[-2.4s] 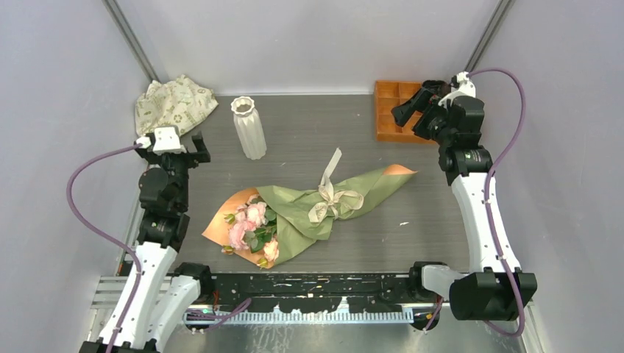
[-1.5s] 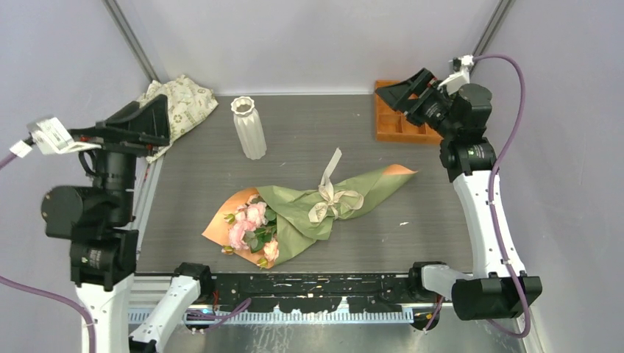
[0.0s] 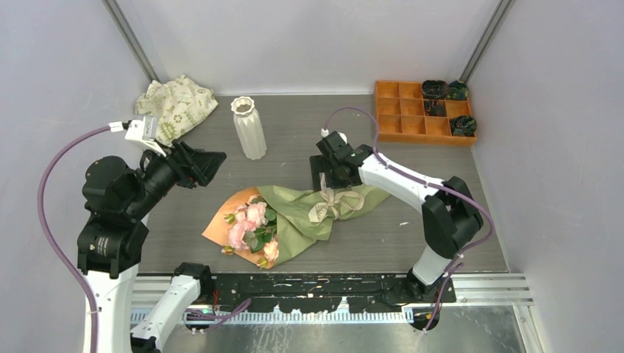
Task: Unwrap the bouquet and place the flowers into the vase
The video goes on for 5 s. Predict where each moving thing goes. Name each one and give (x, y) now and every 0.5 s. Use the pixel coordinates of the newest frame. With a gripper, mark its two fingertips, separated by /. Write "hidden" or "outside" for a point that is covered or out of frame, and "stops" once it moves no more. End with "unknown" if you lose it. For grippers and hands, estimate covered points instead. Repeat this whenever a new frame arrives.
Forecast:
pink flower bouquet in green paper: (297, 213) (297, 213) (297, 213) (298, 211) (303, 220) (321, 220) (346, 198) (352, 165) (334, 160) stops
cream ribbon: (333, 197) (333, 197) (333, 197) (335, 195) (335, 219) (343, 231) (359, 217) (356, 177) (341, 165) (344, 165) (348, 167)
robot's left gripper: (206, 150)/(225, 151) (201, 148)/(221, 150) (195, 151)/(216, 152) (193, 152)/(215, 152) (190, 153)/(212, 153) (189, 154)/(211, 154) (185, 153)/(207, 154) (191, 141)/(213, 140) (203, 123)/(224, 118) (277, 99)/(301, 106) (312, 139)/(331, 148)
robot's right gripper: (318, 189)/(344, 185) (308, 228)/(329, 206) (308, 224)/(321, 198) (306, 223)/(321, 203) (310, 229)/(313, 226) (320, 231)/(322, 229) (344, 208)/(347, 207) (341, 153)/(343, 153) (321, 145)/(329, 146) (331, 133)/(358, 136) (359, 152)/(379, 159)

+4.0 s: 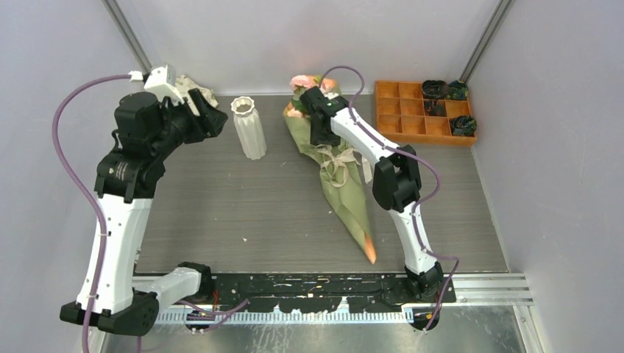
pink flower bouquet in green paper: (332, 160) (333, 162) (334, 163) (334, 164) (334, 164) (334, 164) (352, 139) (354, 154) (348, 162) (344, 164) (342, 165)
cream ribbon: (340, 164) (344, 165) (348, 167) (351, 164) (351, 161) (350, 160) (367, 139) (363, 148) (351, 152) (346, 154) (343, 155)
robot's left gripper: (205, 119)/(226, 115) (287, 103)/(310, 111) (312, 138)/(332, 147) (315, 148)/(334, 156) (312, 154)/(330, 162) (312, 154)/(330, 162) (321, 146)/(339, 154) (321, 152)/(341, 161) (319, 154)/(343, 166) (334, 167)/(356, 175) (340, 171)/(362, 178)
robot's right gripper: (320, 144)/(334, 145) (334, 134)/(361, 137) (359, 153)/(378, 160) (352, 145)/(367, 153) (353, 142)/(359, 146) (357, 146)/(357, 146) (373, 103)/(373, 103) (366, 113)/(367, 113) (349, 117)/(349, 117) (342, 120)/(342, 120) (337, 120)/(337, 121)

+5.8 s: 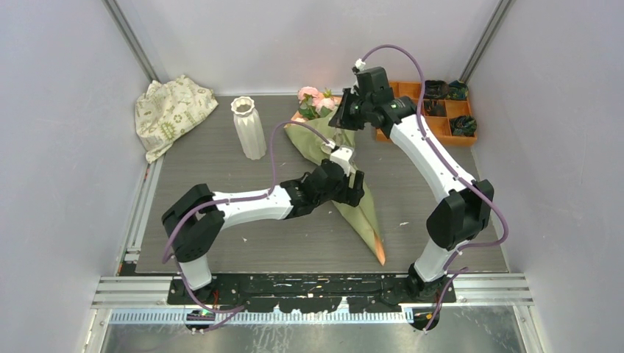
pink flower bouquet in green paper: (336, 168) (333, 168) (329, 169) (329, 169) (329, 169) (324, 169) stops
cream ribbon: (336, 155) (334, 155) (331, 154) (331, 154) (331, 154) (327, 159) stops
robot's left gripper: (341, 183)/(363, 191) (344, 175)/(366, 183) (334, 177)/(356, 185) (331, 171)/(352, 177) (343, 173)/(349, 175) (331, 170)/(332, 170) (293, 170)/(294, 170) (299, 165)/(305, 164) (296, 169)/(305, 168) (312, 169)/(320, 169) (321, 170)/(329, 170)

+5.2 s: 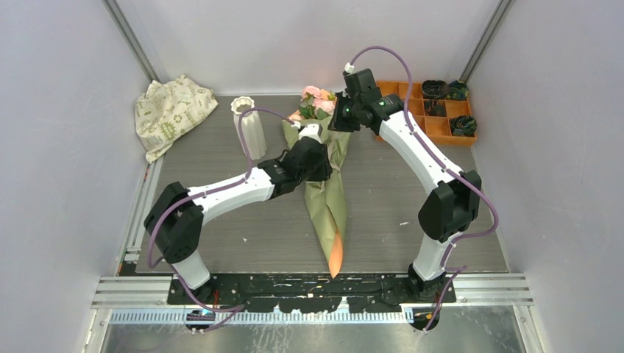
pink flower bouquet in green paper: (323, 169) (323, 169) (327, 168) (339, 168) (350, 167) (336, 173) (329, 176) stops
cream ribbon: (324, 160) (324, 161) (327, 162) (336, 161) (344, 160) (341, 163) (341, 168) (343, 173) stops
robot's left gripper: (322, 169)/(330, 169) (326, 168)/(330, 168) (306, 164)/(307, 164) (272, 166)/(273, 166) (254, 172)/(255, 172) (229, 176)/(230, 176) (215, 181)/(216, 180) (229, 179)/(244, 174) (290, 179)/(294, 179) (306, 188)/(311, 188) (310, 182)/(317, 182)
robot's right gripper: (329, 128)/(330, 128) (326, 129)/(326, 130) (329, 128)/(329, 128) (352, 127)/(352, 127) (403, 124)/(403, 124) (436, 126)/(436, 126) (463, 134)/(463, 134) (435, 124)/(452, 138) (346, 145)/(353, 147) (331, 172)/(338, 173) (329, 177)/(338, 179)

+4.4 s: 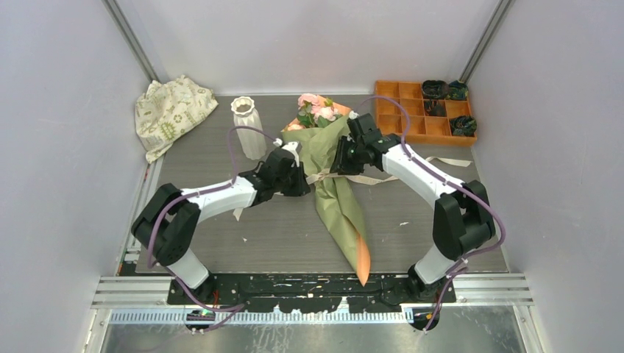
robot's left gripper: (305, 189)/(309, 189) (309, 182)/(317, 182) (311, 183)/(319, 183) (311, 185)/(319, 184) (312, 184)/(319, 184) (317, 183)/(321, 183) (317, 182)/(317, 182) (306, 181)/(307, 181) stops
robot's right gripper: (332, 171)/(339, 172) (329, 177)/(338, 179) (331, 176)/(340, 178) (333, 171)/(342, 174) (330, 175)/(339, 177) (330, 178)/(334, 179) (336, 176)/(336, 176) (372, 161)/(372, 161) (342, 170)/(351, 171) (325, 180)/(337, 182) (318, 175)/(332, 178)

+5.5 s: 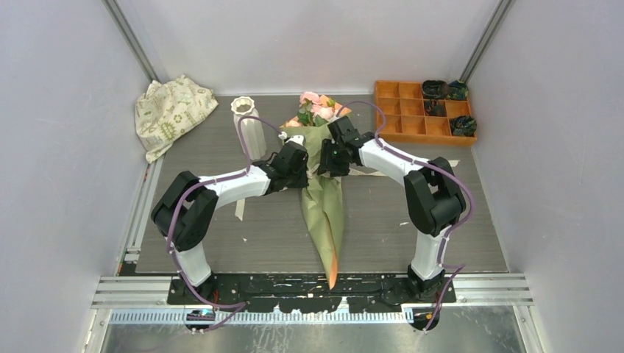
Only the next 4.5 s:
robot's left gripper: (305, 181)/(305, 181) (305, 181)/(306, 181) (305, 181)/(306, 181) (305, 181)/(306, 181) (305, 181)/(306, 181) (305, 181)/(306, 181) (305, 181)/(306, 181) (305, 181)/(306, 181) (298, 178)/(298, 178) (288, 175)/(289, 175)
robot's right gripper: (319, 173)/(330, 175) (319, 175)/(325, 176) (324, 178)/(324, 178) (318, 181)/(331, 182) (318, 182)/(333, 183) (321, 171)/(336, 173) (321, 174)/(331, 175) (326, 175)/(327, 175) (322, 180)/(337, 176) (314, 185)/(328, 177)

